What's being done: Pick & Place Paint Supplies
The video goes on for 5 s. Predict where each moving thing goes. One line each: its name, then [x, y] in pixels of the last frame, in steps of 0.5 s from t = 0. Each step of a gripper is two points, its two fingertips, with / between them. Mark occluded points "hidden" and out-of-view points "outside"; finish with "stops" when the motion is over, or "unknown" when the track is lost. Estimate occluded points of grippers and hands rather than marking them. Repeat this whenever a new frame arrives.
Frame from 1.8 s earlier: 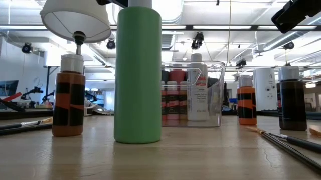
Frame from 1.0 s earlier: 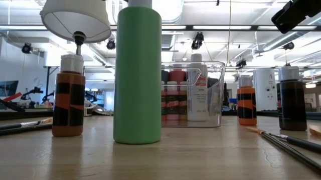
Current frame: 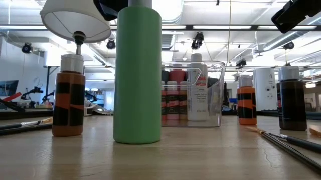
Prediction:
green paint bottle: [138, 67] [138, 67] [142, 51] [146, 34] [161, 11] [174, 0] [174, 0] [170, 9] [169, 30] [168, 53] [172, 71]
robot's left gripper: [147, 24]/outside [148, 25]/[147, 2] [148, 21]/[147, 9] [152, 3]/outside outside outside outside outside [164, 9]/[169, 5] [167, 28]/[172, 26] [170, 46]/[175, 43]

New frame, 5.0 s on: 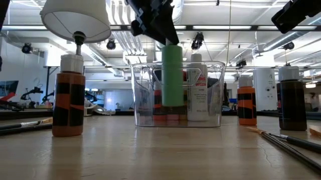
green paint bottle: [172, 71] [175, 87] [177, 85] [177, 88] stops
robot's left gripper: [170, 46]/[175, 43] [172, 61]/[176, 59] [176, 59]/[180, 56] [176, 64]/[181, 62] [175, 64]/[181, 60] [180, 48]/[186, 44] [185, 28]/[192, 22] outside outside outside outside

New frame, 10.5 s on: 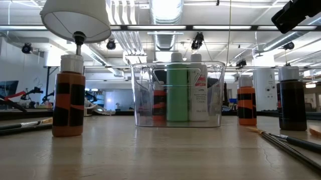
yellow paint bottle: hidden hidden hidden hidden hidden hidden hidden hidden hidden [0, 33] [55, 26]

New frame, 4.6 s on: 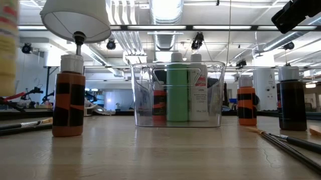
yellow paint bottle: [0, 33] [67, 25] [117, 15] [143, 13] [147, 27] [151, 41] [151, 60] [151, 80] [151, 89] stops
clear plastic bin: [178, 94] [178, 94] [178, 94] [178, 94] [178, 94] [178, 94] [173, 94] [169, 94] [165, 95] [162, 95] [162, 95]
white paint bottle: [198, 89] [198, 89] [198, 89] [198, 89] [198, 89] [198, 89] [196, 89] [194, 89] stops
robot's left gripper: outside outside outside outside outside [149, 17]/[153, 12] [152, 36]/[157, 33] [152, 55]/[156, 53] [153, 62]/[157, 61] [154, 62]/[159, 61] [153, 59]/[160, 56]

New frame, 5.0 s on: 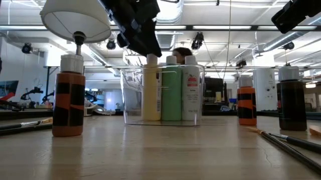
robot's left gripper: [153, 59]/[160, 56] [148, 25]/[151, 16] [134, 11]/[125, 2] [136, 44]/[128, 42] [137, 55]/[130, 53] [132, 71]/[126, 70] [130, 78]/[124, 77] [130, 76]/[123, 71] [140, 72]/[133, 65] [150, 82]/[143, 75] [161, 70]/[153, 60]

